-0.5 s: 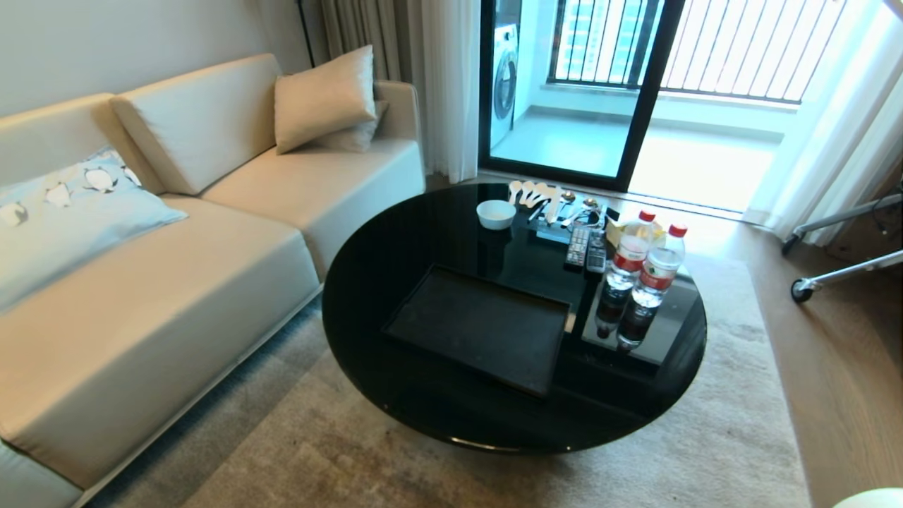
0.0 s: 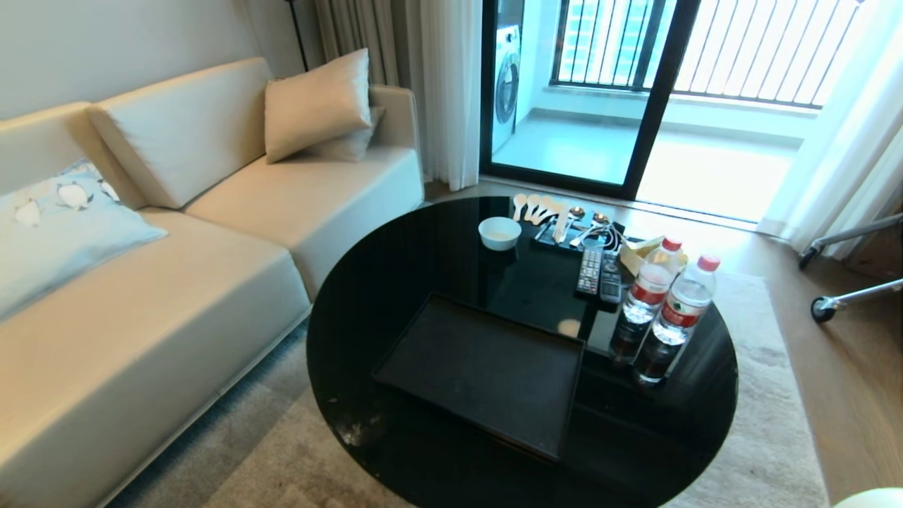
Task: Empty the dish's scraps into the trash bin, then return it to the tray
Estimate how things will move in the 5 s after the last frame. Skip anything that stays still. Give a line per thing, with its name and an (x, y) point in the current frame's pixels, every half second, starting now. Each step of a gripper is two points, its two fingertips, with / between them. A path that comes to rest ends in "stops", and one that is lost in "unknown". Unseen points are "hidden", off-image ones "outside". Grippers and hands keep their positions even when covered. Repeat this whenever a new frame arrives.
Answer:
white bowl: (875, 502) (879, 500) (883, 498) (854, 451) (744, 380) (624, 356) (553, 355) (518, 359) (516, 367) (514, 376) (514, 377)
robot's right gripper: outside outside outside outside (767, 332)/(770, 331) (634, 331)/(636, 330) (558, 334)/(560, 334) (546, 362)/(547, 362) (539, 370)/(541, 370) (533, 374)/(545, 374) (517, 358)/(554, 357)

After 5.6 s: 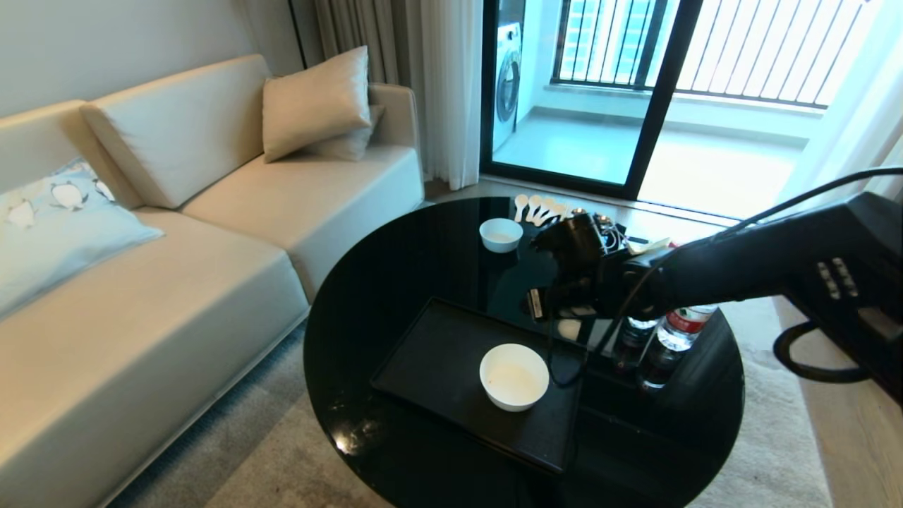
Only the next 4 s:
robot's right gripper: (521, 304)/(571, 295) (567, 284)/(596, 273) (713, 241)/(715, 241) (801, 295)/(803, 295) (856, 343)/(858, 343) outside outside outside outside

